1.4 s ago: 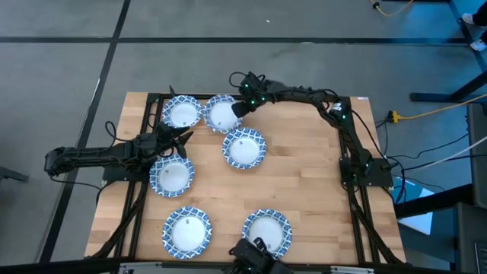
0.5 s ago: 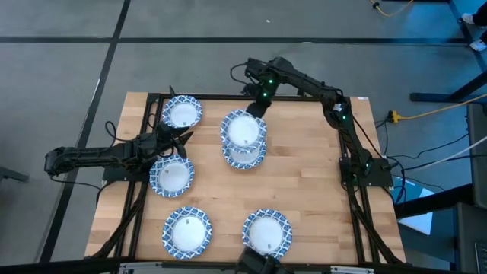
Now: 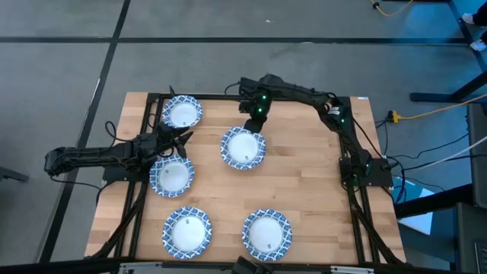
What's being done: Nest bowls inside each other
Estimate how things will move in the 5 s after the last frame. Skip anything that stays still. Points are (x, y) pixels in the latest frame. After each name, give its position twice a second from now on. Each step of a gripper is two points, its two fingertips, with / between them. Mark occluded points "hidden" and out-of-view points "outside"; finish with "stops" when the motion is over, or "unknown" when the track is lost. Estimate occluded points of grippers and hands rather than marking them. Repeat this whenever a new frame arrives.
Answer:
robot's right gripper: (252, 132)/(253, 132) (252, 135)/(252, 134) (248, 132)/(251, 127) (252, 127)/(252, 119) (264, 140)/(263, 131) (284, 189)/(283, 181) (278, 199)/(277, 190) (280, 213)/(280, 204) (280, 222)/(281, 215) stops

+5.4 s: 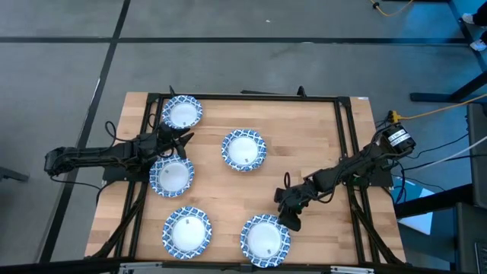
robot's right gripper: (279, 225)/(280, 219) (279, 223)/(279, 221) (275, 223)/(276, 223) (275, 219)/(275, 219) (271, 197)/(271, 197) (270, 206)/(270, 204) (275, 224)/(275, 222) (278, 230)/(279, 225) (288, 229)/(290, 219) (280, 227)/(283, 217) (278, 227)/(280, 221)

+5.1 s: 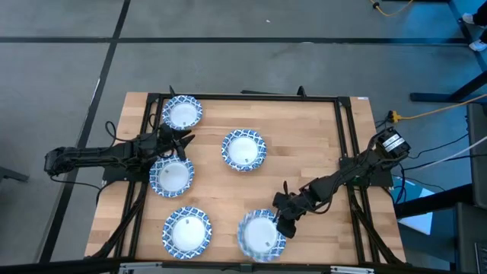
blue patterned paper bowl: (262, 235) (257, 227) (243, 162) (243, 139) (242, 143) (241, 148) stops
robot's left gripper: (191, 131)/(194, 135) (191, 131)/(194, 135) (191, 131)/(194, 135) (191, 131)/(194, 135) (191, 131)/(194, 135) (191, 131)/(194, 134) (191, 131)/(194, 134) (191, 130)/(194, 134) (190, 129)/(193, 133) (187, 120)/(191, 124) (186, 118)/(192, 125)
robot's right gripper: (278, 226)/(279, 222) (273, 215)/(273, 214) (261, 161)/(261, 161) (261, 139)/(261, 139) (260, 146)/(260, 146) (258, 143)/(258, 143) (259, 139)/(261, 137) (261, 107)/(264, 103) (261, 106)/(262, 101) (278, 120)/(279, 115) (278, 120)/(279, 115)

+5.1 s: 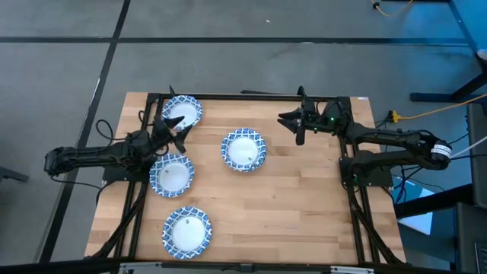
blue patterned paper bowl: (182, 113) (182, 113) (182, 113) (182, 113) (181, 113) (179, 112) (179, 111) (186, 107) (206, 121) (229, 138) (248, 152)
robot's left gripper: (184, 117)/(191, 124) (185, 121)/(193, 129) (183, 121)/(191, 130) (182, 122)/(189, 131) (180, 124)/(187, 131) (179, 123)/(185, 130) (181, 125)/(184, 128) (192, 120)/(192, 120) (214, 123)/(214, 123) (242, 151)/(242, 151) (247, 166)/(247, 167)
robot's right gripper: (278, 120)/(279, 115) (278, 120)/(279, 116) (278, 118)/(279, 114) (278, 118)/(279, 114) (278, 118)/(279, 114) (278, 119)/(279, 114) (278, 120)/(279, 116) (278, 120)/(279, 116) (278, 121)/(279, 117) (279, 128)/(281, 124) (280, 131)/(281, 127)

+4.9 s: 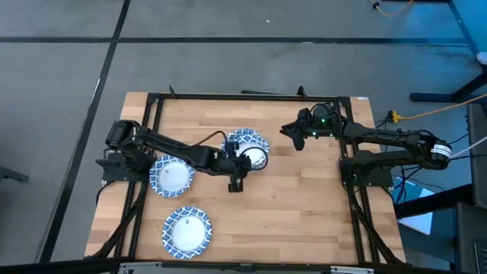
blue patterned paper bowl: (248, 152) (247, 149) (245, 142) stops
robot's left gripper: (247, 166)/(247, 166) (246, 162)/(247, 168) (237, 145)/(240, 154) (237, 149)/(240, 159) (227, 154)/(231, 164) (230, 177)/(232, 188) (228, 180)/(230, 190) (199, 177)/(205, 185) (185, 181)/(192, 187) (185, 184)/(190, 187) (187, 180)/(187, 180)

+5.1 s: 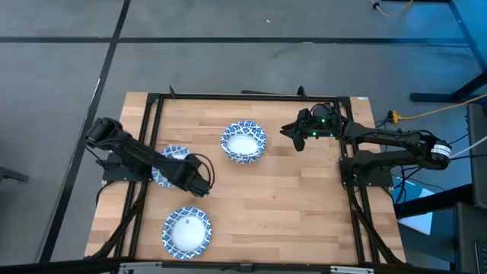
blue patterned paper bowl: (243, 142) (243, 142) (243, 142) (243, 142) (241, 138) (238, 129) (235, 124) stops
blue patterned paper bowl: (243, 143) (243, 143) (243, 143) (243, 142) (241, 139) (238, 130) (235, 125) stops
blue patterned paper bowl: (243, 142) (243, 142) (243, 141) (243, 141) (241, 137) (238, 128) (235, 123) stops
blue patterned paper bowl: (243, 141) (243, 141) (243, 141) (243, 140) (241, 136) (238, 128) (235, 122) stops
blue patterned paper bowl: (172, 166) (201, 137) (235, 134) (242, 140) (241, 136) (238, 127) (235, 121) stops
robot's left gripper: (187, 175)/(187, 175) (210, 146)/(210, 146) (235, 147)/(235, 147) (239, 155)/(239, 155) (245, 151)/(246, 152) (238, 142)/(242, 150) (231, 135)/(236, 143) (242, 156)/(245, 165) (210, 187)/(209, 197) (199, 204)/(197, 213) (197, 207)/(195, 215)

